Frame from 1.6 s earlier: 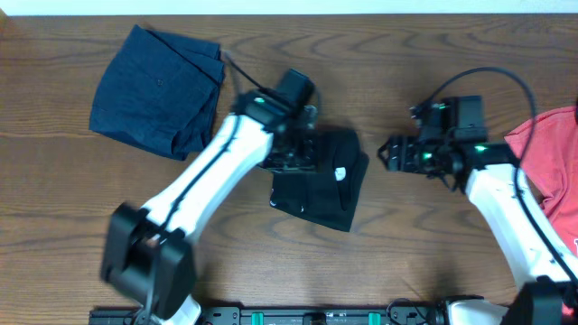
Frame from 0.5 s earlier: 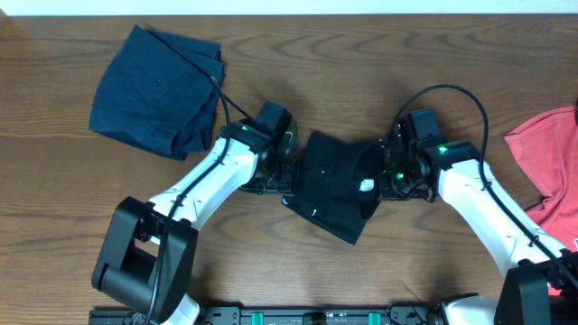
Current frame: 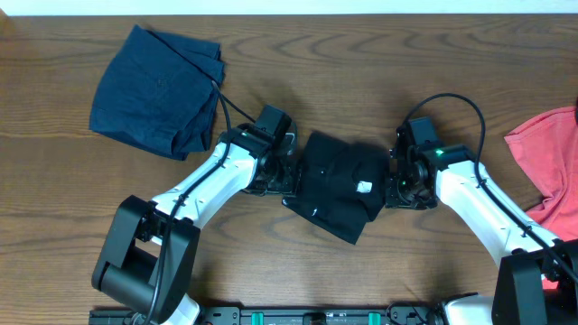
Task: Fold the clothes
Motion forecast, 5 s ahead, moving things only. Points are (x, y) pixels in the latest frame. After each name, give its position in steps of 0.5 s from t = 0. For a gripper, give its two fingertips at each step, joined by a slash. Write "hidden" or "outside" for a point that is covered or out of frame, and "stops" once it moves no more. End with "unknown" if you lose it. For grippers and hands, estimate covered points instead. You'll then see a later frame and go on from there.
black folded garment: (337, 186) (337, 186) (337, 186) (345, 187) (351, 188) (352, 188) stops
robot's left gripper: (275, 186)/(298, 189) (276, 191)/(295, 194) (278, 187)/(298, 190) (287, 189)/(288, 190) (279, 186)/(306, 190) (280, 188)/(312, 182) (294, 189)/(314, 172) (314, 196)/(320, 190) (303, 189)/(304, 188) (286, 180)/(305, 172) (282, 174)/(306, 171)
robot's right gripper: (384, 200)/(398, 201) (380, 187)/(393, 187) (360, 161)/(382, 165) (366, 170)/(366, 170) (386, 177)/(386, 177) (386, 176)/(386, 176) (386, 176)/(386, 176) (386, 177)/(386, 177) (395, 183)/(395, 183) (386, 177)/(396, 179) (352, 198)/(356, 197)

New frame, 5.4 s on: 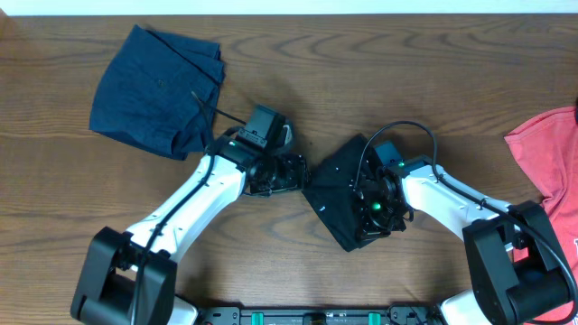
robot's left gripper: (285, 185)/(310, 182) (295, 194)/(317, 183) (305, 195)/(324, 180) (311, 194)/(323, 183) (280, 183)/(283, 180) (287, 164)/(305, 161) (312, 186)/(330, 193) (284, 187)/(300, 191) (278, 187)/(310, 180) (323, 198)/(330, 198) (299, 156)/(306, 154)
robot's right gripper: (357, 238)/(357, 238) (357, 237)/(357, 237) (357, 237)/(357, 237) (356, 237)/(356, 237) (357, 237)/(357, 237) (352, 196)/(357, 195) (385, 187)/(385, 187) (383, 210)/(383, 210) (373, 170)/(378, 170) (377, 180)/(377, 180) (384, 196)/(384, 196)

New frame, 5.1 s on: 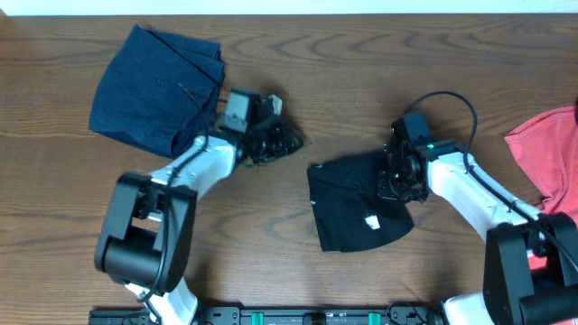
black folded garment: (359, 201) (359, 201) (360, 201) (363, 201) (327, 174) (235, 118) (160, 78) (161, 89) stops
robot's left gripper: (296, 145)/(303, 143) (282, 190)/(306, 179) (312, 211)/(341, 199) (345, 212)/(353, 208) (320, 205)/(325, 204) (202, 86)/(206, 84) (163, 100)/(166, 96) (110, 115)/(126, 90) (143, 158)/(183, 147) (160, 205)/(213, 214) (155, 203)/(209, 212)
robot's right gripper: (379, 194)/(381, 194) (382, 189)/(384, 189) (382, 196)/(382, 196) (382, 195)/(382, 195) (396, 185)/(396, 185) (408, 152)/(409, 152) (407, 154)/(407, 154) (398, 158)/(398, 158) (393, 152)/(401, 152) (398, 147)/(447, 130) (397, 156)/(445, 141)

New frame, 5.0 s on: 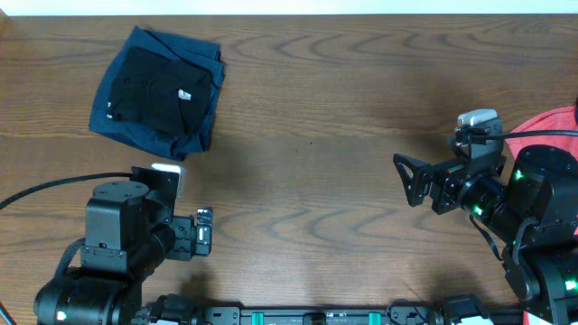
robot's left gripper: (155, 203)/(209, 212) (155, 203)/(209, 212) (155, 202)/(209, 212) (155, 202)/(209, 212) (155, 202)/(209, 212) (155, 202)/(209, 212) (155, 202)/(209, 212) (143, 188)/(200, 195) (128, 177)/(188, 179) (143, 181)/(198, 182) (163, 183)/(211, 185)
robot's right gripper: (397, 156)/(445, 141) (395, 160)/(442, 145) (415, 167)/(473, 138) (398, 198)/(449, 174) (391, 195)/(438, 174) stops

